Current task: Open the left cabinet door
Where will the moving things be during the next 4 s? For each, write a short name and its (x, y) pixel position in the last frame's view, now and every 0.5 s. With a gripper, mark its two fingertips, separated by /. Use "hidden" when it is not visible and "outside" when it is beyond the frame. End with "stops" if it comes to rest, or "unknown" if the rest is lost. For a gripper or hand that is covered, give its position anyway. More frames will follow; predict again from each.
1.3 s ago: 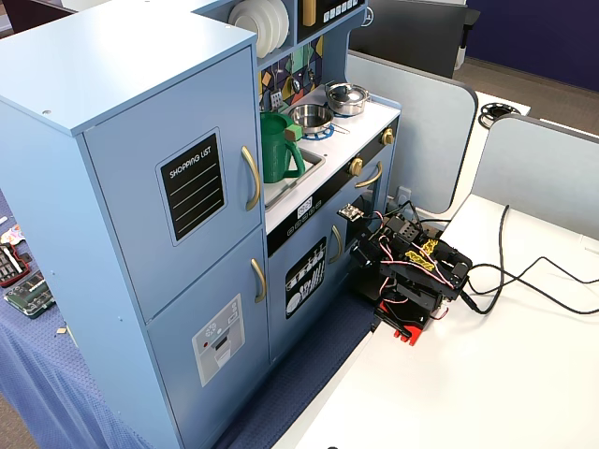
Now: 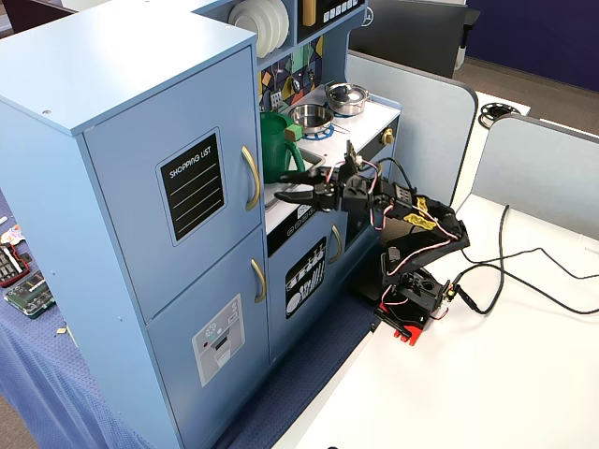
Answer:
blue cabinet door with shopping list: (185, 177) (188, 178) (205, 191) (206, 191) (209, 195) (220, 211) (222, 218) stops
gripper: (275, 185)/(274, 191) (248, 185)/(247, 193) (276, 205)/(278, 212) (305, 184)/(305, 187) (280, 178)/(280, 178) (289, 229)/(289, 229) (285, 202)/(284, 202) (348, 251)/(348, 251) (359, 267)/(359, 268)

